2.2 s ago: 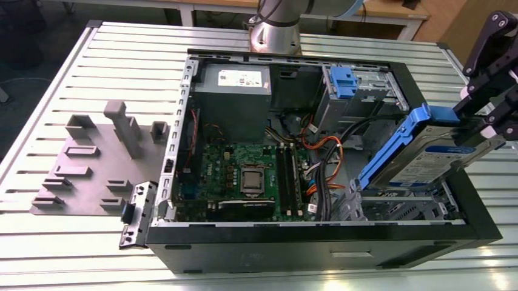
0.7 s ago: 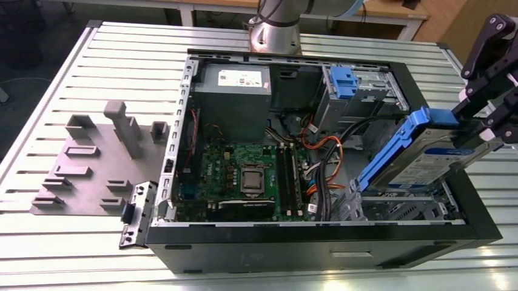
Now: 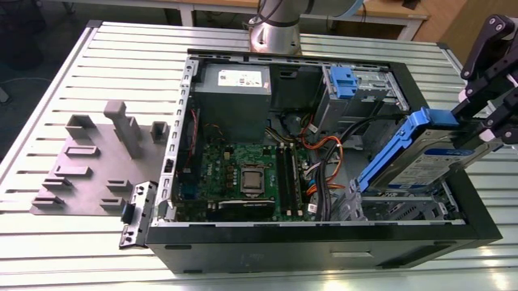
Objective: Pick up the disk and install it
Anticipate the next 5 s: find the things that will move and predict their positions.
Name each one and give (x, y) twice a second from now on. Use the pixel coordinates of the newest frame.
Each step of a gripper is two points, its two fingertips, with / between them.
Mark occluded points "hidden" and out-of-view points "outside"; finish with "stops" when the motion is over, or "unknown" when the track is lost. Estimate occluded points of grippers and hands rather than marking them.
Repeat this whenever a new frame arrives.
hard disk in blue caddy: (423, 156) (422, 157) (421, 157) (419, 160) (418, 162) (418, 162) (416, 164) (413, 167) (410, 170) (407, 174) (403, 177)
gripper: (452, 123)/(463, 142) (451, 123)/(462, 142) (448, 125)/(459, 144) (445, 129)/(455, 148) (442, 132)/(451, 151) (442, 133)/(451, 151) (439, 135)/(448, 154) (435, 140)/(444, 159) (430, 145)/(439, 163) (426, 149)/(434, 167) (422, 154)/(430, 172)

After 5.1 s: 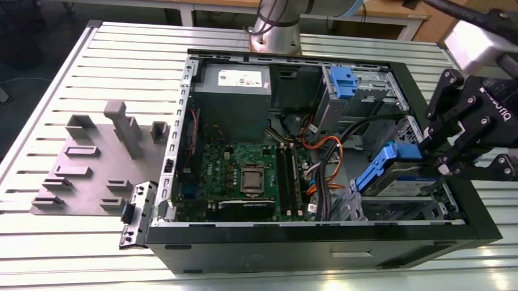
hard disk in blue caddy: (402, 178) (399, 181) (396, 183) (393, 186) (389, 189) (384, 194) (376, 201) stops
gripper: (421, 155)/(429, 172) (418, 159)/(425, 176) (414, 163)/(421, 180) (411, 167)/(418, 184) (408, 169)/(415, 187) (408, 169)/(415, 187) (407, 167)/(416, 189) (407, 167)/(415, 190) (405, 169)/(414, 191) stops

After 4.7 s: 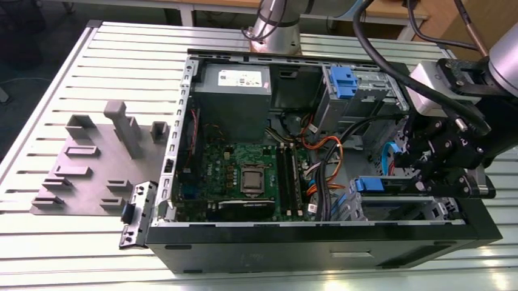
gripper: (403, 167)/(411, 189) (403, 167)/(411, 188) (403, 167)/(411, 188) (403, 167)/(411, 188) (403, 167)/(411, 188) (404, 165)/(413, 187) (408, 161)/(416, 183) (410, 158)/(419, 180) (409, 155)/(417, 177) (405, 152)/(413, 173) (402, 148)/(410, 168)

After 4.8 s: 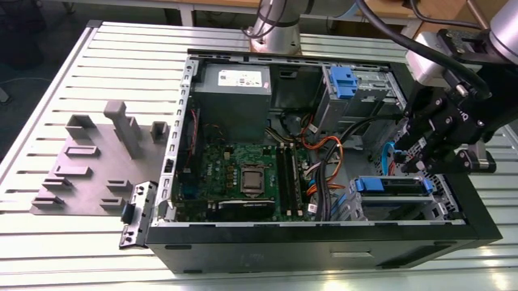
gripper: (403, 149)/(411, 170) (401, 147)/(409, 168) (400, 148)/(408, 168) (401, 149)/(408, 169) (400, 150)/(408, 170) (400, 150)/(408, 170) (401, 153)/(406, 167) (402, 158)/(404, 162) (402, 158)/(404, 162) (403, 160)/(405, 164) (405, 164)/(406, 168)

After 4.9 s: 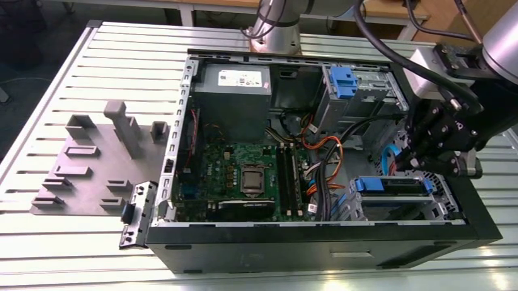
gripper: (405, 163)/(406, 167) (405, 164)/(406, 168) (405, 167)/(406, 171) (405, 169)/(406, 173) (405, 170)/(406, 174) stops

